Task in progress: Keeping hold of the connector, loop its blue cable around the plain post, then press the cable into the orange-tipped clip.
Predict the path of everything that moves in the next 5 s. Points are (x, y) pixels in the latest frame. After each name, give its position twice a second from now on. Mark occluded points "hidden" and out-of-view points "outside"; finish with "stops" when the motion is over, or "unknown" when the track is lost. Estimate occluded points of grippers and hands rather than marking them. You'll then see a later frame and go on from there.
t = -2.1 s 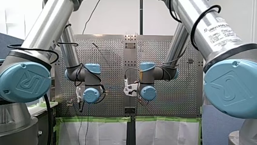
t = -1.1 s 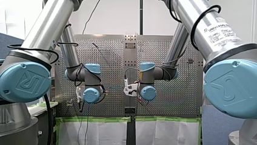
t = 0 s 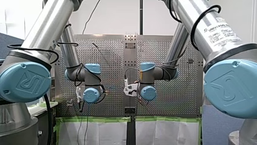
robot's right gripper: (138, 85) (138, 85) (138, 85) (138, 85) (138, 85) (138, 85) (138, 85) (138, 93) (138, 95) (138, 95) (137, 93)

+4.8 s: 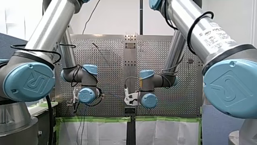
blue cable with connector: (92, 111) (92, 107) (93, 100) (93, 93) (93, 88) (93, 84) (93, 82) (91, 79) (89, 78) (87, 78) (87, 78)
robot's left gripper: (99, 93) (100, 86) (99, 73) (97, 60) (93, 53) (94, 46) (91, 42) (90, 36) (85, 34) (81, 36) (83, 42)
robot's right gripper: (138, 95) (135, 89) (133, 71) (134, 54) (135, 50) (134, 45) (134, 43) (135, 40) (134, 37) (132, 38) (131, 39)

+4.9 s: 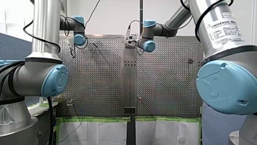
blue cable with connector: (86, 78) (88, 80) (88, 82) (90, 85) (91, 87) (89, 87) (91, 86) (92, 87) stops
robot's left gripper: (83, 40) (83, 46) (84, 50) (87, 57) (87, 57) (86, 59) (87, 57) (87, 56) (87, 60) stops
robot's right gripper: (131, 38) (132, 40) (131, 47) (129, 54) (128, 61) (127, 63) (127, 63) (128, 66) (125, 79) (124, 92) (128, 105)

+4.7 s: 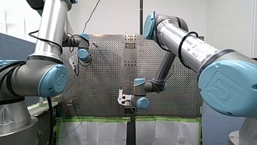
blue cable with connector: (88, 89) (91, 88) (93, 87) (96, 86) (97, 86) (97, 86) (98, 85) (98, 84) stops
robot's right gripper: (125, 98) (130, 111) (138, 125) (146, 134) (149, 130) (151, 124) (152, 116) (153, 109) (154, 109) (161, 108) (156, 108)

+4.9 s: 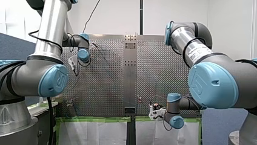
robot's left gripper: (86, 60) (87, 60) (87, 62) (88, 59) (87, 55) (82, 52) (80, 35) (86, 31) (86, 36) (87, 40) (88, 38)
robot's right gripper: (157, 108) (151, 109) (147, 109) (146, 109) stops

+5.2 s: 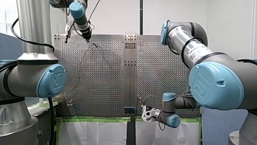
robot's left gripper: (89, 39) (88, 39) (84, 39) (84, 39) (85, 38) (92, 35) (99, 44) (102, 49) (104, 45) (108, 43) (106, 46)

